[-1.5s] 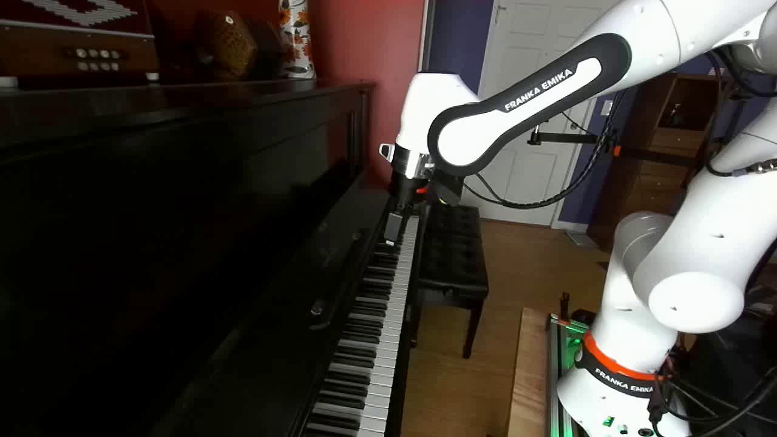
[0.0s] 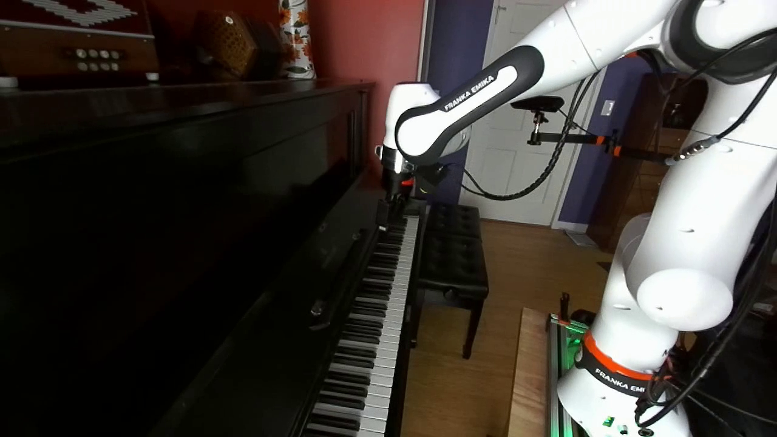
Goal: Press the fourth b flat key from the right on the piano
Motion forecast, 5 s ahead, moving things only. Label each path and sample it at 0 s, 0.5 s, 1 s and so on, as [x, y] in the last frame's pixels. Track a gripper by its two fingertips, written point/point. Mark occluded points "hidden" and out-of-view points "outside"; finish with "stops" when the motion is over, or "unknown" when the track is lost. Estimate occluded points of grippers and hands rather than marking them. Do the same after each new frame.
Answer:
gripper: [397, 223]/[385, 238] [391, 244]/[384, 259] [389, 258]/[383, 272] [389, 258]/[382, 271] [391, 257]/[385, 273] [389, 260]/[386, 277] [388, 261]/[385, 278] [383, 258]/[380, 275] [381, 269]/[379, 279] [380, 280]/[379, 280] [380, 282]/[380, 283]

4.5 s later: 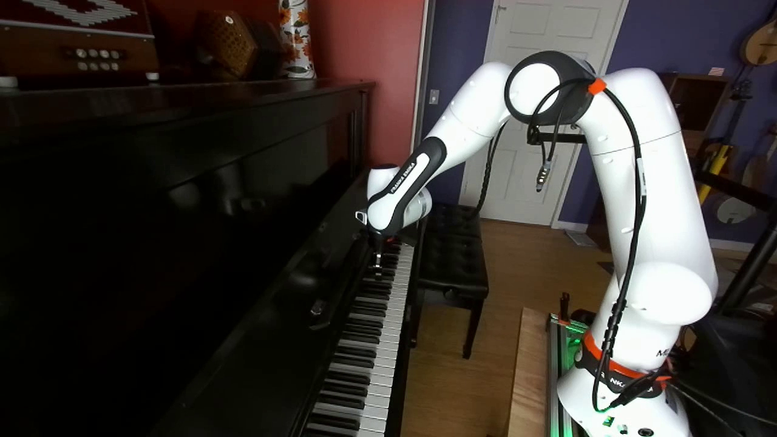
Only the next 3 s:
gripper: [380, 280]/[379, 280] [380, 282]/[380, 282] [379, 285]/[379, 285] [378, 284]/[378, 284] [375, 276]/[374, 281] [379, 263]/[376, 278] [388, 249]/[384, 266]

